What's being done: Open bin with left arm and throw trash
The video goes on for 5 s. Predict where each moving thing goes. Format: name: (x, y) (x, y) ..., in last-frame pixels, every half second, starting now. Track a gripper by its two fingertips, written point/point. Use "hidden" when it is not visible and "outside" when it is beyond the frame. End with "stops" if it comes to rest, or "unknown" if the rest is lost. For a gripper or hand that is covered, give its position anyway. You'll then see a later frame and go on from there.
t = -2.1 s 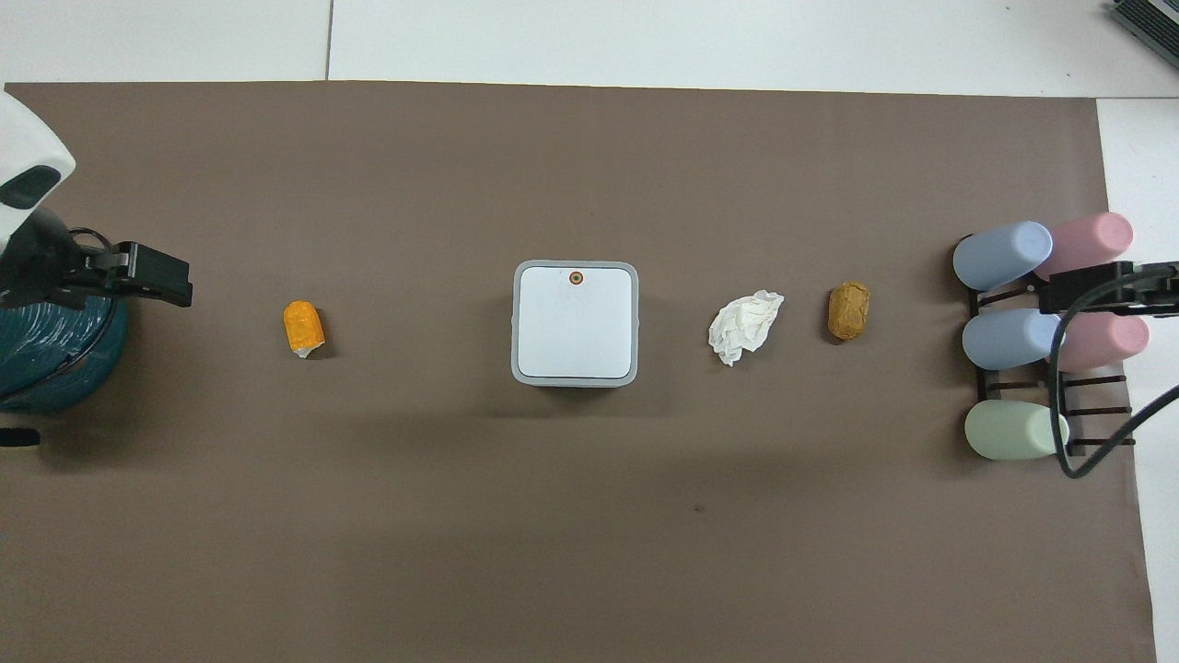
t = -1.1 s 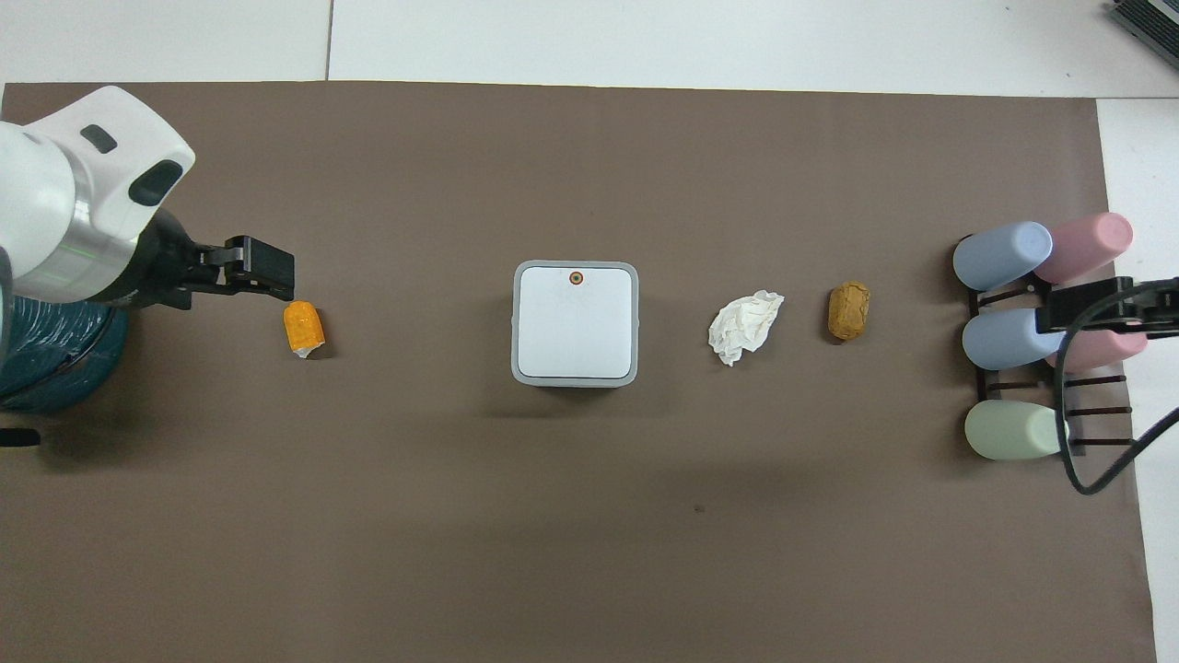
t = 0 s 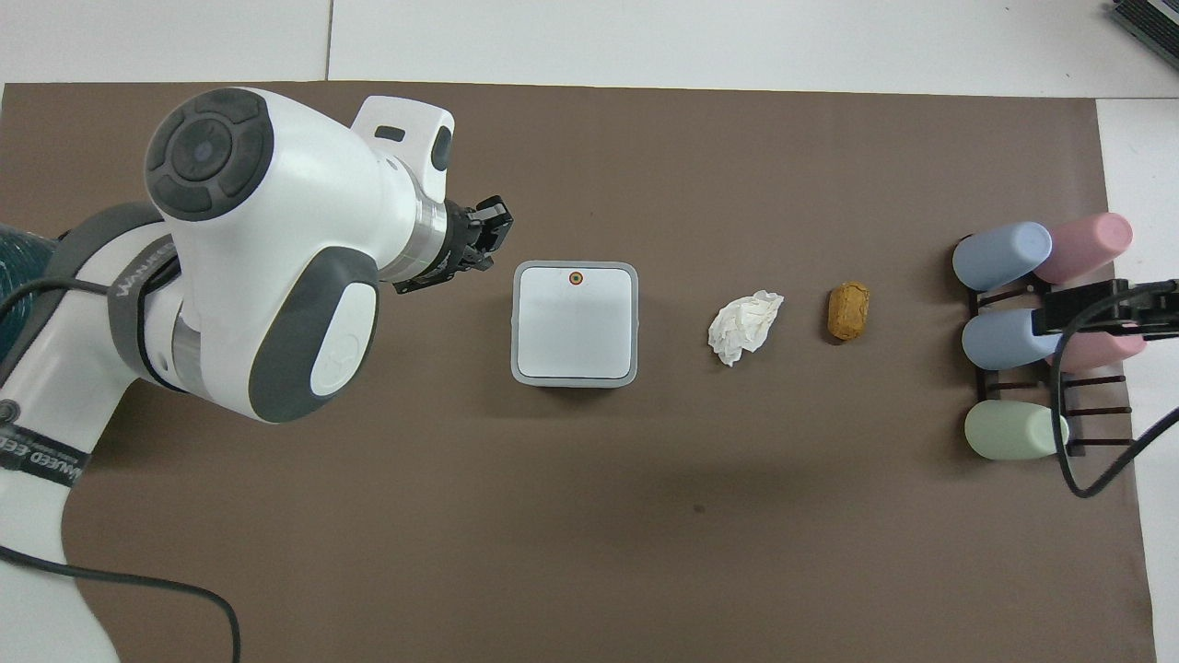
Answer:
white bin lid: (575, 322) (575, 322) (575, 322) (575, 322) (575, 322) (575, 322) (575, 325) (575, 342) (575, 367) stops
crumpled white tissue: (744, 326) (744, 326) (744, 326) (744, 326) (744, 326) (744, 326) (744, 326) (744, 326) (744, 326) (746, 324) (742, 295)
robot's left gripper: (484, 256)/(483, 256) (521, 258)/(521, 258) (561, 279)/(560, 279) (580, 304)/(579, 304) (594, 305)/(594, 305) (595, 302)/(594, 303) (570, 297)/(569, 298) (479, 293)/(479, 293) (381, 283)/(379, 284) (287, 236)/(238, 247) (295, 262)/(241, 272)
robot's right gripper: (1145, 327)/(1041, 323) (1142, 327)/(1038, 323) (1140, 328)/(1036, 324) (1061, 303)/(968, 302) (955, 271)/(874, 273) (889, 262)/(819, 260) (873, 286)/(808, 283) (862, 291)/(797, 286) (799, 304)/(735, 305) (767, 323)/(730, 324) (761, 291)/(758, 291)

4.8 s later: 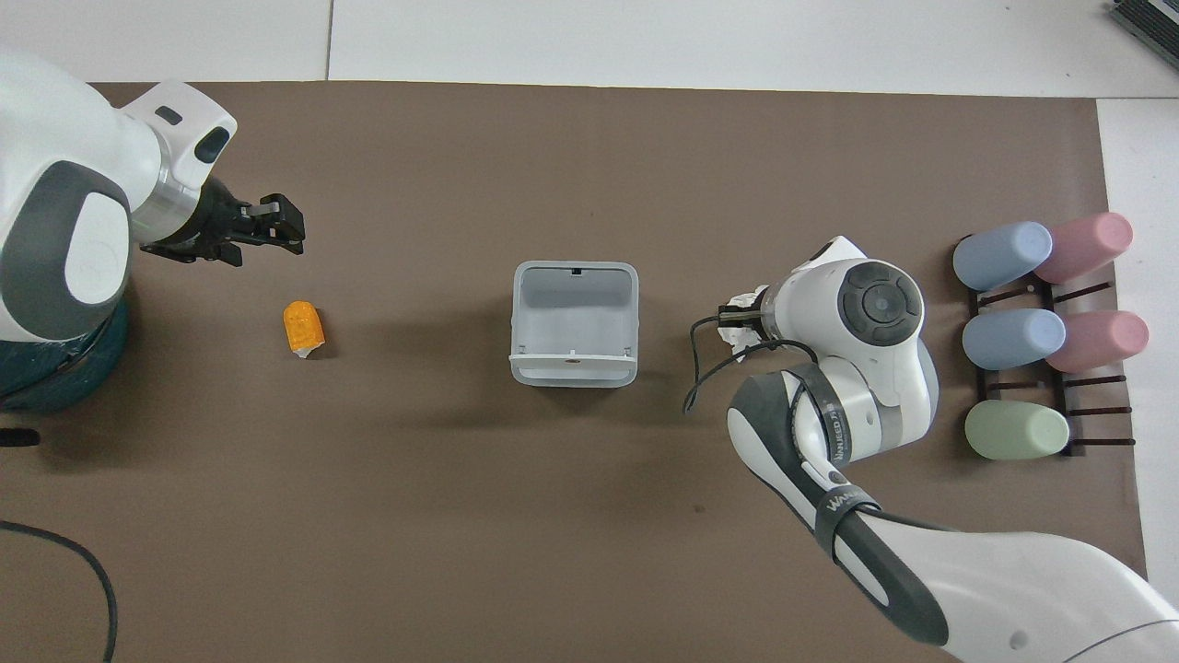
crumpled white tissue: (748, 322) (736, 263) (596, 268) (570, 306) (581, 321) (582, 322) (582, 322) (582, 322) (582, 322) (589, 317) (591, 315)
orange food scrap: (304, 328) (304, 328) (304, 328) (304, 328) (304, 328) (300, 311) (396, 276) (524, 284) (559, 293) (561, 326) (562, 339)
brown bread piece: hidden hidden hidden (847, 311) (847, 311) hidden hidden (847, 311) (847, 311) (857, 294) (795, 263)
robot's left gripper: (296, 244)/(240, 255) (295, 288)/(243, 298) (310, 308)/(261, 317) (319, 317)/(273, 326) (321, 318)/(288, 325) (316, 302)/(289, 308) (401, 259)/(371, 270) (531, 264)/(503, 281) (570, 263)/(532, 288) (561, 261)/(505, 298) (383, 232)/(314, 259)
robot's right gripper: (754, 317)/(745, 317) (750, 251)/(747, 251) (606, 259)/(604, 258) (571, 291)/(569, 290) (584, 309)/(551, 288) (677, 263)/(612, 231) (855, 227)/(784, 221) (884, 295)/(818, 293) (887, 313)/(828, 309) (864, 310)/(835, 309) (845, 250)/(812, 246)

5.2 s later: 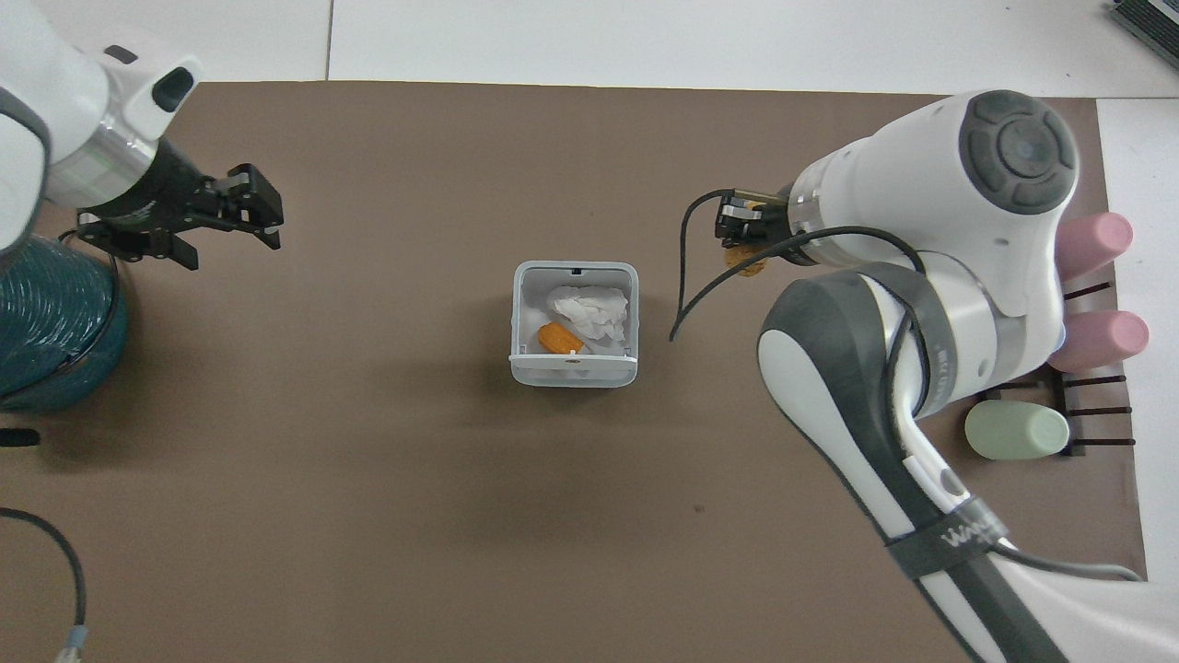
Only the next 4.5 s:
brown bread piece: (746, 245) (593, 284) (569, 304) (553, 296) stops
robot's left gripper: (277, 238)/(202, 258) (182, 268)/(92, 278) (210, 302)/(118, 311) (201, 307)/(100, 314) (192, 296)/(88, 302) (191, 294)/(88, 300) (189, 293)/(85, 299) (189, 292)/(86, 298) (190, 282)/(87, 283) (192, 280)/(89, 279)
robot's right gripper: (766, 247)/(732, 238) (607, 292)/(577, 276) (591, 314)/(561, 299) (614, 312)/(549, 281) (755, 222)/(679, 205) (956, 221)/(863, 214) (1141, 284)/(1037, 282) (1168, 299)/(1064, 297) (1164, 311)/(1060, 308) (1146, 315)/(1042, 314)

